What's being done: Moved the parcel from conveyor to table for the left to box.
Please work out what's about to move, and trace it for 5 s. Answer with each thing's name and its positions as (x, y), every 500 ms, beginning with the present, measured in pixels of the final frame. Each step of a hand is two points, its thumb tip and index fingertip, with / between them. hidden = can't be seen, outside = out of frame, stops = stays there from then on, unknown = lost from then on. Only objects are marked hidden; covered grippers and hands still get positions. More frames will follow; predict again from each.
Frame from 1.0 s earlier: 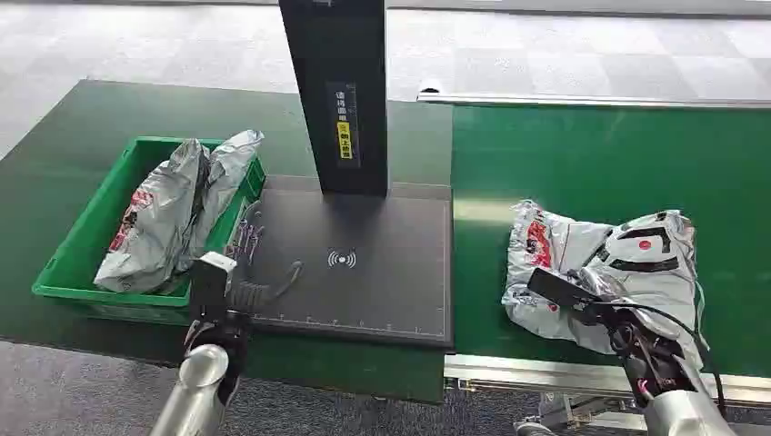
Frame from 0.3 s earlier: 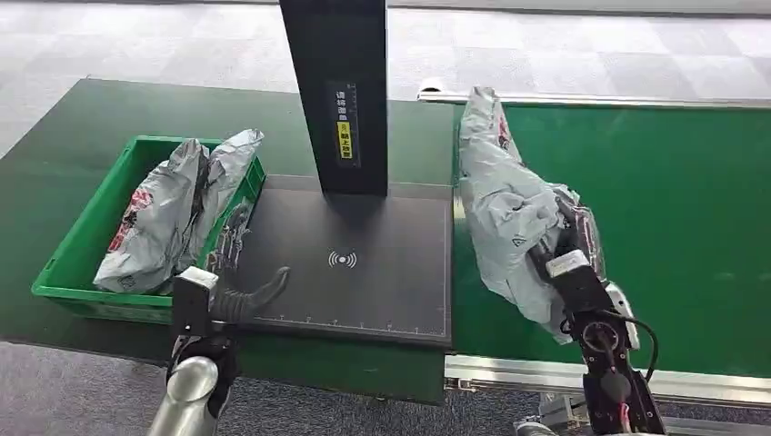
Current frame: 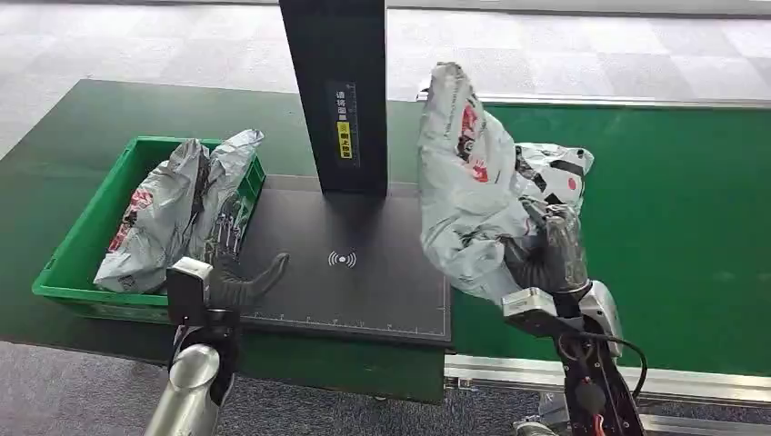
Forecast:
gray plastic parcel with red and black print: (492, 193) (407, 269) (379, 253) (383, 255) (379, 259) (378, 260) (381, 258) (383, 254) (365, 245) (336, 207) (229, 135)
left robot hand: (286, 255)/(236, 196) (279, 230)/(214, 172) (287, 225)/(214, 160) (302, 228)/(233, 159) (328, 248)/(275, 178) (357, 276)/(329, 211) (366, 282)/(356, 240) (371, 284)/(373, 263) (335, 260)/(319, 246) (293, 234)/(287, 214) (161, 212)/(140, 188)
right robot hand: (506, 242)/(525, 205) (390, 296)/(379, 270) (373, 279)/(358, 251) (379, 271)/(376, 197) (385, 269)/(399, 192) (403, 253)/(422, 185) (417, 240)/(449, 173) (424, 232)/(466, 166) (419, 236)/(457, 167) stops

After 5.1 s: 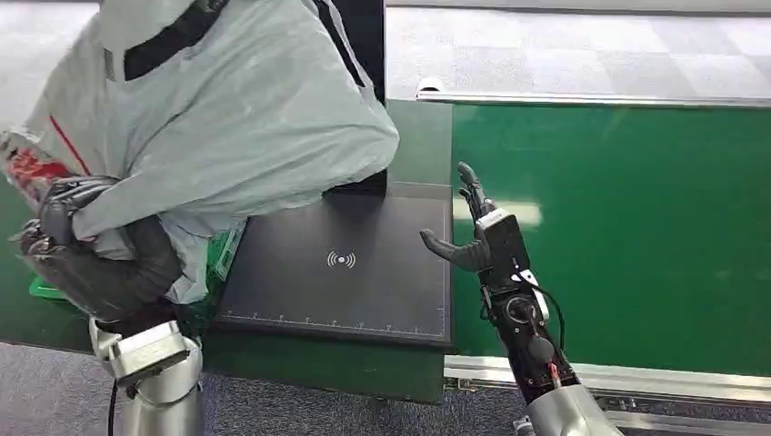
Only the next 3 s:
gray plastic parcel with red and black print: (207, 120) (119, 102) (109, 101) (123, 149) (137, 195) (141, 197) (142, 200)
left robot hand: (135, 207)/(111, 183) (17, 234)/(2, 204) (49, 201)/(40, 176) (120, 191)/(103, 175) (148, 204)/(115, 182) (116, 204)/(48, 173) (92, 211)/(0, 196)
right robot hand: (422, 231)/(460, 164) (418, 231)/(456, 162) (414, 237)/(451, 167) (414, 248)/(448, 178) (416, 257)/(449, 185) stops

